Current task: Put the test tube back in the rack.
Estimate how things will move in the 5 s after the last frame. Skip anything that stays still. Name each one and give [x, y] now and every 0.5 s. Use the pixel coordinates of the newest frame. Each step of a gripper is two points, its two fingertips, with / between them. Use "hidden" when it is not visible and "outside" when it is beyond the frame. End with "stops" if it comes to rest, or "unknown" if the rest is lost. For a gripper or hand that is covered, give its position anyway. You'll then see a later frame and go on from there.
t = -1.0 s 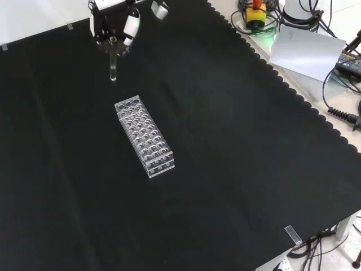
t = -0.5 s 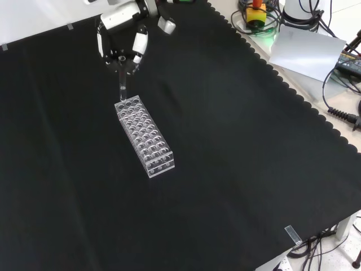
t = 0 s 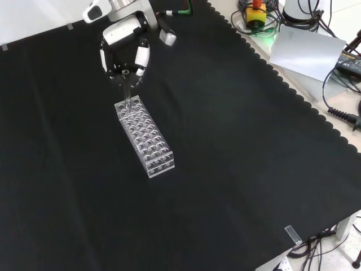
clear glass test tube: [127, 91] [130, 101] [130, 106] [129, 110] [130, 113] [130, 115] [131, 117] stops
robot gripper: [118, 81]/[133, 82] [121, 91]/[135, 91] [120, 96]/[135, 96] [120, 102]/[134, 102] [120, 104]/[134, 104] [120, 107]/[135, 106] [122, 108]/[135, 108] [123, 109]/[137, 108] [123, 108]/[137, 108] [123, 107]/[137, 107] [124, 111]/[138, 110]

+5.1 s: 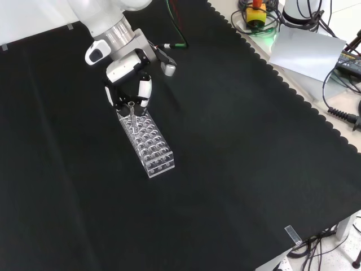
clear glass test tube: [134, 119] [132, 120] [130, 121] [127, 122] [128, 123] [130, 125] [132, 126] [134, 127] [136, 128] stops
robot gripper: [125, 112]/[138, 111] [122, 112]/[136, 112] [119, 113]/[133, 113] [117, 113]/[130, 113] [118, 114]/[131, 115] [120, 116]/[133, 116] [119, 118]/[136, 117] [114, 121]/[138, 118] [109, 123]/[141, 118] [103, 116]/[140, 110] [98, 106]/[138, 98]

